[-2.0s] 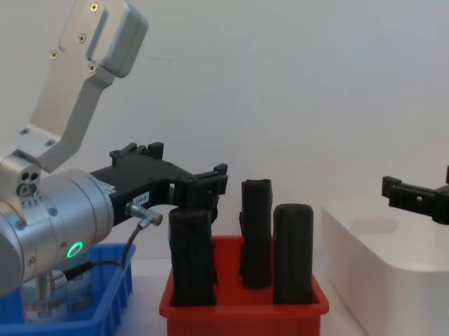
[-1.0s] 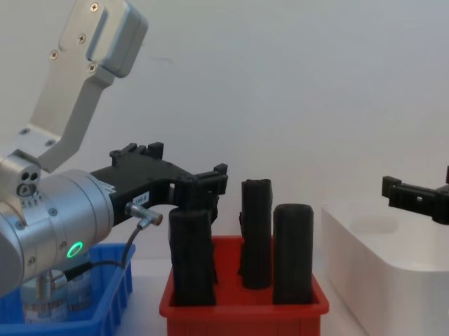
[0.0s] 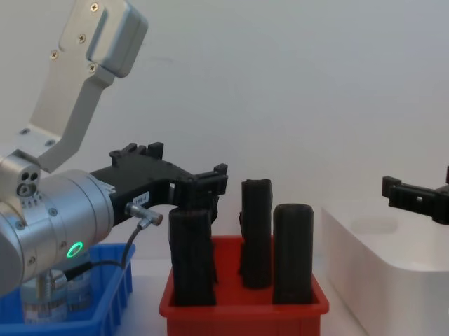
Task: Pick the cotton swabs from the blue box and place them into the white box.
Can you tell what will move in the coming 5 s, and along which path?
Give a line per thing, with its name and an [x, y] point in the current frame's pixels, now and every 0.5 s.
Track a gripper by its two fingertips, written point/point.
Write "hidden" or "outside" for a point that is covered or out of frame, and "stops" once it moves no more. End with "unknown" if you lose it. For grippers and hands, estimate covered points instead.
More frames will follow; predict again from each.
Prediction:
right gripper: [388, 186]/[448, 174] [388, 186]/[448, 174] [387, 185]/[448, 174] [387, 185]/[448, 173] [379, 181]/[443, 168] [389, 183]/[447, 169] [385, 189]/[443, 174] [372, 199]/[433, 181] [354, 216]/[417, 197] [323, 226]/[386, 208] [299, 225]/[362, 207]

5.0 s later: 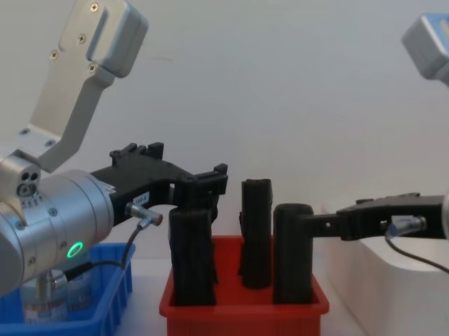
black roll of bags: [293, 271] [293, 271] [293, 271] [292, 271] [291, 271] [290, 268] [299, 210] [350, 125] [386, 119] [423, 112] [438, 160]
right gripper: [299, 225]/[362, 207] [284, 235]/[344, 217] [269, 247]/[327, 227] [265, 252]/[315, 235] [270, 253]/[306, 241] [270, 250]/[306, 238] [281, 187]/[317, 180] [336, 104]/[373, 100] [373, 91]/[405, 89] [410, 79]/[436, 77] [421, 76]/[448, 74]

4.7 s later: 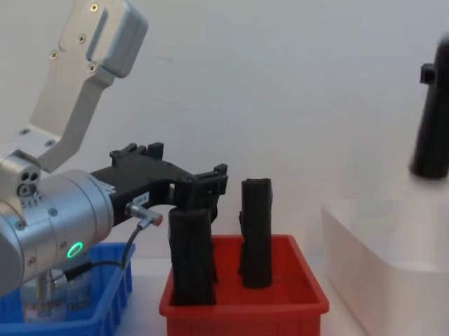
black roll of bags: [437, 109] [439, 193] [440, 260] stops
left gripper: [156, 150]/[221, 171] [149, 150]/[214, 172] [130, 152]/[197, 174] [56, 175]/[129, 197] [4, 211]/[73, 231] [7, 223]/[68, 246] [19, 225]/[87, 251] [23, 231]/[88, 258] [27, 238]/[89, 264] [27, 244]/[87, 269] [20, 250]/[81, 272]
right gripper: [425, 74]/[448, 73] [418, 77]/[448, 75] [412, 80]/[448, 77] stops

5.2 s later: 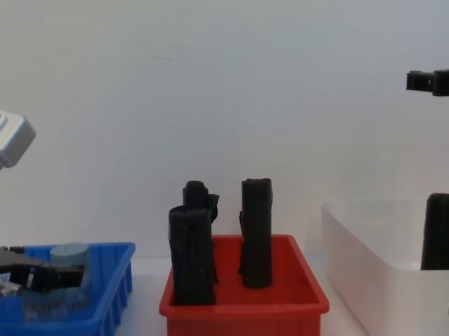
cotton swab jar with blue lid: [45, 307] [44, 307] [44, 307] [43, 307] [44, 307] [44, 306] [51, 256] [78, 192] [136, 153] [178, 127] [203, 108]
left gripper: [18, 253]/[79, 273] [16, 265]/[77, 284] [15, 277]/[76, 296] [15, 284]/[76, 302] [27, 287]/[70, 301] [27, 286]/[71, 300] [34, 236]/[78, 248] [62, 174]/[105, 185] [122, 137]/[161, 146] [167, 111]/[203, 119] [193, 93]/[229, 99]
right gripper: [412, 80]/[448, 77] [412, 80]/[448, 77] [412, 80]/[448, 77] [412, 80]/[448, 77] [412, 80]/[448, 77] [412, 80]/[448, 77] [411, 80]/[448, 77] [403, 82]/[445, 78] [371, 90]/[425, 80] [333, 107]/[388, 91] [293, 133]/[339, 110]

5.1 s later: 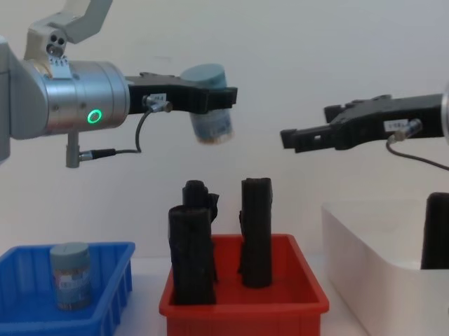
cotton swab jar with blue lid: [208, 104] [213, 104] [214, 111] [209, 101] [206, 97] [213, 97] [224, 97] [233, 100] [239, 103] [240, 106] [242, 109]
left gripper: [197, 89]/[233, 95] [203, 89]/[238, 94] [203, 97]/[239, 101] [198, 87]/[234, 90] [195, 83]/[230, 87] [202, 82]/[237, 85] [213, 83]/[248, 85] [223, 85]/[258, 89] [229, 88]/[264, 92] [231, 91]/[266, 96] [233, 94]/[268, 98]
right gripper: [286, 139]/[330, 114] [267, 148]/[306, 111] [262, 134]/[302, 92] [253, 147]/[294, 105] [245, 146]/[287, 106] [236, 145]/[280, 105] [231, 146]/[276, 107] [229, 146]/[275, 107] [228, 148]/[274, 108] [229, 151]/[274, 111] [228, 154]/[272, 114]

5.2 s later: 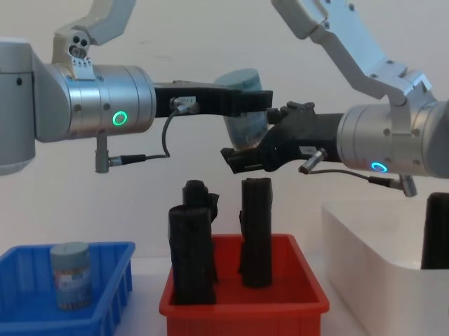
cotton swab jar with blue lid: [243, 110] [244, 110] [244, 110] [267, 106] [305, 98] [344, 91] [398, 91] [448, 97] [444, 104] [418, 104] [410, 106]
left gripper: [234, 94]/[269, 99] [234, 94]/[269, 99] [234, 94]/[269, 99] [232, 94]/[271, 100] [228, 93]/[273, 100] [225, 93]/[275, 100] stops
right gripper: [227, 155]/[272, 116] [230, 152]/[267, 121] [232, 150]/[264, 124] [254, 144]/[287, 120] [289, 135]/[326, 113] [325, 126]/[364, 106] [378, 124]/[409, 107] [430, 127]/[448, 114] [429, 132]/[446, 123] [391, 132]/[430, 126] [384, 132]/[422, 127]

